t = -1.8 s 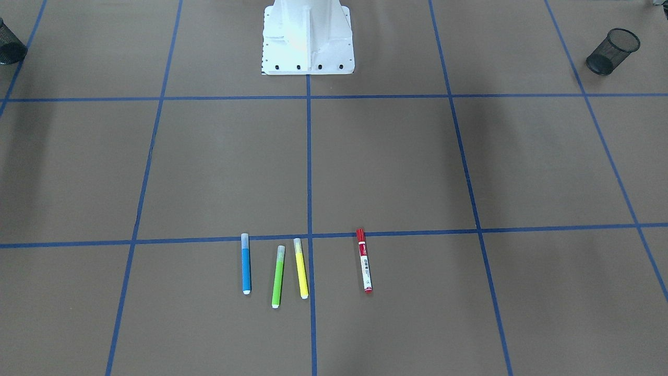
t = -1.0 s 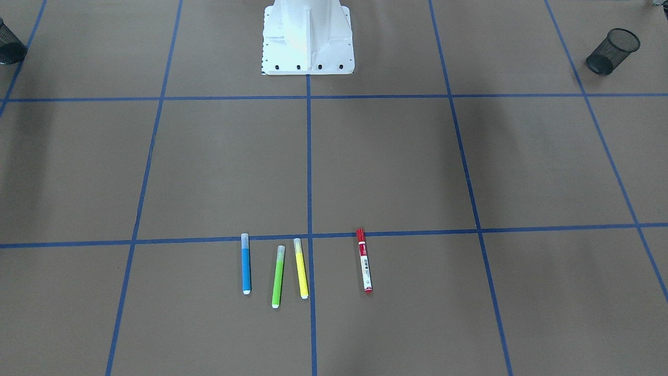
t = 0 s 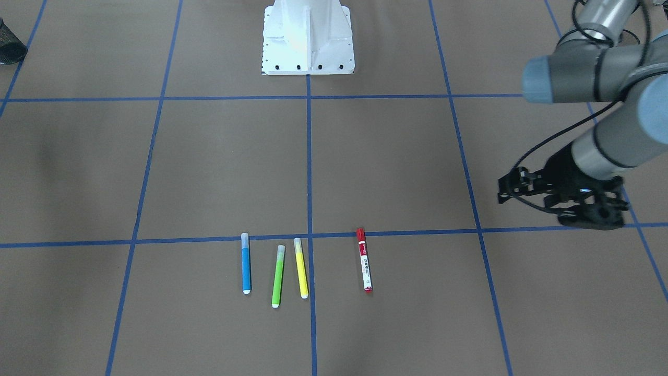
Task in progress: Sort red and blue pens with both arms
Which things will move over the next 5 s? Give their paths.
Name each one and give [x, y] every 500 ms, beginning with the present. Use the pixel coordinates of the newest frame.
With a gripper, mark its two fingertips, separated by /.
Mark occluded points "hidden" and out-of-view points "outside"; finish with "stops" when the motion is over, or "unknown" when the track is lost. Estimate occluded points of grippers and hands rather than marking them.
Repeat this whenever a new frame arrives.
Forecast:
red and white marker: [364, 260] [364, 260] [364, 260] [364, 260] [364, 260] [364, 260] [364, 262] [364, 265] [371, 267] [442, 266] [511, 262]
robot's left gripper: [547, 204]/[505, 199] [442, 225]/[401, 221] [399, 242]/[360, 238] [385, 244]/[350, 240] [374, 243]/[345, 240] [368, 242]/[350, 240] [364, 241]/[351, 240] [359, 242]/[352, 241] [367, 241]/[359, 241] [419, 234]/[411, 235] [499, 234]/[492, 236]
robot's right gripper: outside outside [15, 177]/outside [25, 181]/outside [32, 185]/outside [34, 185]/outside [40, 191]/outside [46, 202]/outside [85, 220]/[34, 227] [150, 249]/[102, 252] [199, 253]/[153, 257]

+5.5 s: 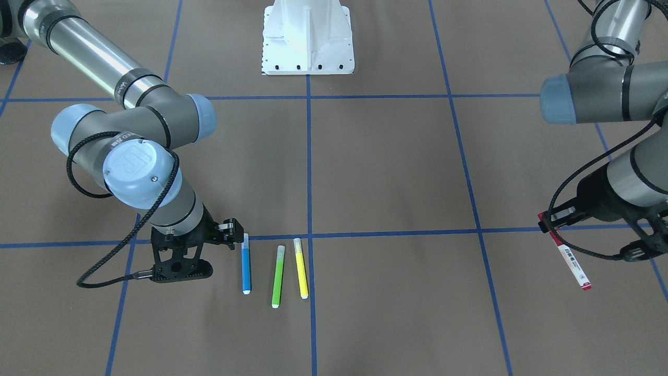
red and white marker: [566, 252] [592, 205] [615, 182] [636, 172] [654, 162] [657, 153] [659, 143] [662, 128] [665, 83] [664, 47] [651, 34]
blue marker: [245, 263] [245, 263] [245, 263] [245, 263] [245, 264] [241, 267] [237, 270] [224, 275] [168, 287] [127, 296] hidden
robot's left gripper: [548, 225]/[541, 227] [571, 182]/[564, 185] [612, 150]/[605, 153] [630, 144]/[623, 148] [637, 144]/[630, 148] [642, 142]/[635, 146] [644, 139]/[638, 143] [657, 126]/[651, 129] outside outside/[665, 44] [651, 13]/[649, 18]
robot's right gripper: [232, 246]/[189, 250] [244, 249]/[209, 253] [253, 253]/[223, 256] [255, 250]/[233, 253] [255, 245]/[239, 247] [255, 244]/[240, 246] [249, 248]/[242, 249] [235, 250]/[227, 251] [197, 260]/[188, 261] [113, 265]/[103, 267] [35, 269]/[24, 271]

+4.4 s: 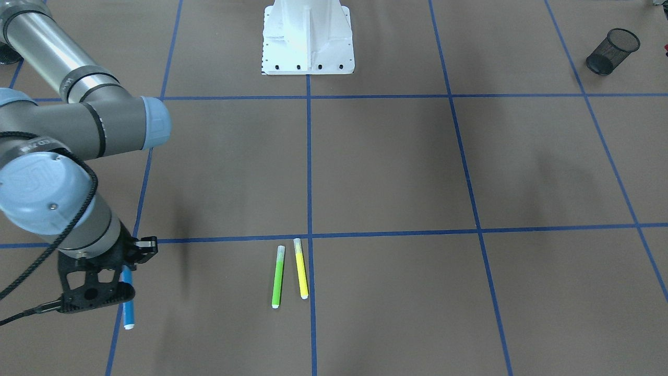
red and white marker: [667, 50] [655, 37] [642, 25] [631, 20] [621, 34] [612, 47] stops
robot's left gripper: outside/[667, 57] [659, 18]/[656, 23] [632, 8]/[631, 12] [621, 4]/[621, 9] [617, 7]/[617, 11] [620, 6]/[619, 20] [632, 8]/[632, 32] [659, 27]/[657, 47] outside outside outside
robot's right gripper: [136, 266]/[127, 268] [56, 268]/[45, 270] outside outside outside outside outside outside outside outside outside

